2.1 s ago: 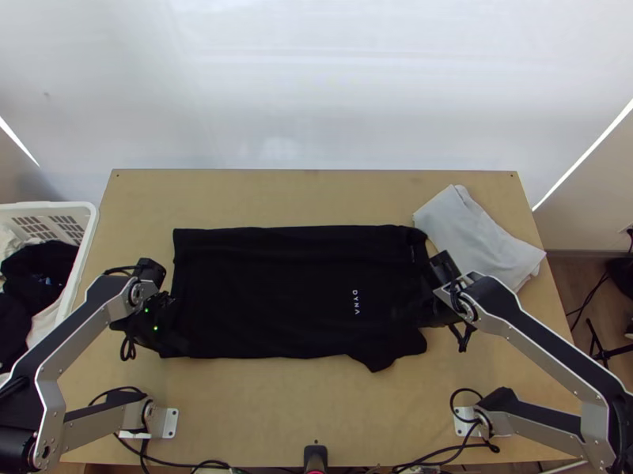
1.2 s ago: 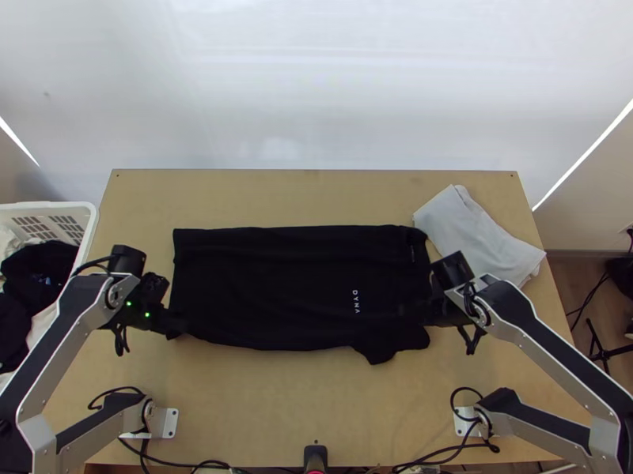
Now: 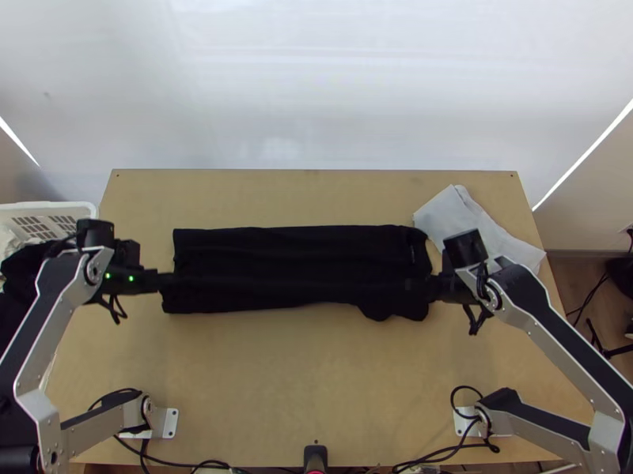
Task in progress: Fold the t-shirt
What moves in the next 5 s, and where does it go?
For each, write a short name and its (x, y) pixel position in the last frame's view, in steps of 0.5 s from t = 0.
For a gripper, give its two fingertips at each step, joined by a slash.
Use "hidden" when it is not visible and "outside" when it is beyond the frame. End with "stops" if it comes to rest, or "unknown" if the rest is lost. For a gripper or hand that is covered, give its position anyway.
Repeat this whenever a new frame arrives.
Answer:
black t-shirt: (299, 269) (298, 262) (296, 260) (297, 260) (298, 260) (298, 260) (298, 260) (298, 260) (298, 260) (298, 260) (282, 259)
robot's left gripper: (164, 286)/(164, 286) (168, 252)/(168, 252) (169, 245)/(169, 245) (173, 247)/(173, 247) (178, 248)/(191, 244) (155, 244)/(185, 234) (158, 251)/(181, 237) (164, 259)/(182, 245) (171, 263)/(189, 251) (190, 268)/(202, 261) (158, 257)/(158, 257)
robot's right gripper: (424, 289)/(424, 289) (417, 264)/(417, 264) (410, 245)/(410, 245) (409, 242)/(409, 242) (398, 234)/(408, 237) (394, 208)/(424, 217) (354, 214)/(379, 226) (337, 216)/(362, 228) (334, 216)/(359, 229) (333, 216)/(359, 229) (347, 210)/(372, 223)

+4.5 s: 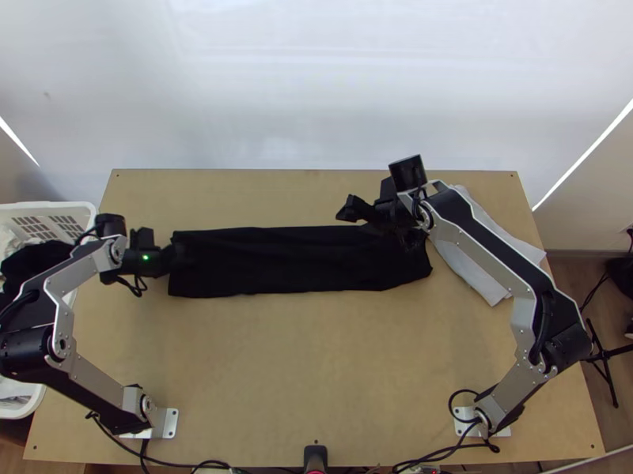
black t-shirt: (298, 260) (282, 259) (267, 257) (265, 257) (282, 257) (289, 256) (293, 255) (297, 255) (297, 255) (297, 254) (301, 247)
robot's left gripper: (190, 268)/(202, 261) (158, 257)/(158, 257) (142, 246)/(142, 246) (227, 246)/(228, 246) (281, 247)/(281, 247) (324, 247)/(325, 246) (336, 224)/(365, 224) (290, 203)/(317, 200) (260, 195)/(287, 188) (256, 183)/(282, 174) (253, 180)/(279, 170)
robot's right gripper: (333, 216)/(359, 229) (347, 210)/(372, 223) (354, 209)/(379, 222) (372, 204)/(396, 219) (404, 211)/(427, 228) (421, 220)/(444, 237) (412, 228)/(437, 244) (361, 227)/(389, 239) (337, 240)/(366, 247) (343, 248)/(372, 255) (328, 253)/(351, 258)

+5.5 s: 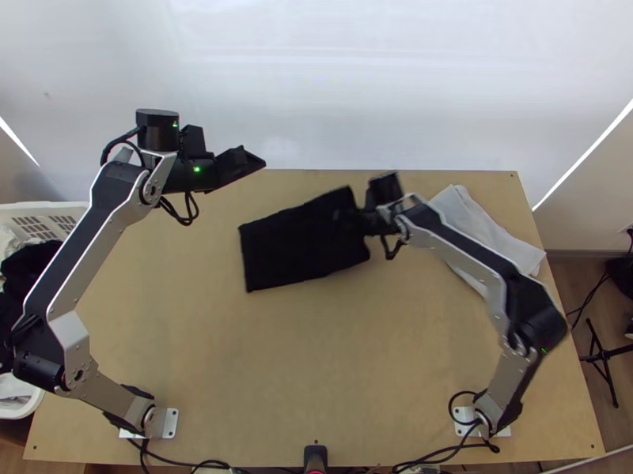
black t-shirt: (305, 241) (384, 199) (452, 194) (470, 207) (472, 217) (474, 227) (476, 235) stops
robot's left gripper: (246, 178)/(272, 167) (244, 177)/(269, 166) (246, 177)/(271, 165) (244, 176)/(269, 164) (241, 177)/(266, 166) (242, 178)/(267, 167) (240, 174)/(264, 162) (238, 170)/(262, 157) (240, 166)/(263, 154) (236, 162)/(259, 149) (219, 155)/(241, 141)
robot's right gripper: (343, 221)/(346, 222) (410, 174)/(412, 175) (480, 173)/(482, 175) (507, 209)/(508, 212) (520, 234)/(522, 236) (514, 235)/(516, 238) (516, 257)/(518, 259) (544, 253)/(573, 277) (587, 216)/(622, 248) (525, 211)/(562, 230) (490, 233)/(520, 249)

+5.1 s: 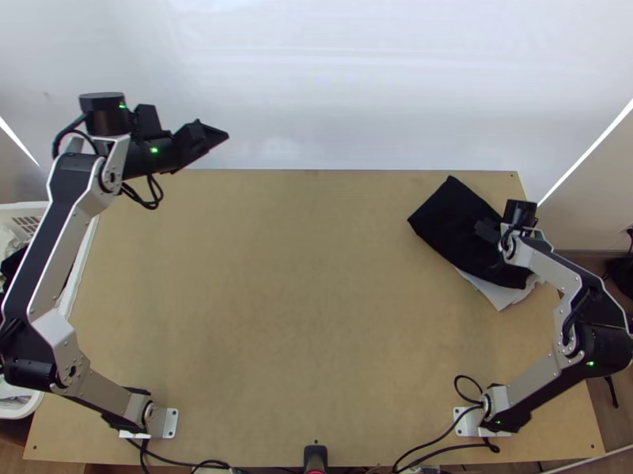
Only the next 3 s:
robot's left gripper: (213, 153)/(236, 138) (194, 146)/(216, 130) (137, 130)/(163, 114) (41, 152)/(83, 141) outside/(41, 231) (39, 270)/(90, 262) (96, 284)/(135, 278)
robot's right gripper: (490, 231)/(519, 248) (469, 180)/(501, 195) (462, 165)/(496, 176) (535, 131)/(589, 140) (538, 225)/(601, 224) (483, 270)/(532, 266) (455, 284)/(497, 279)

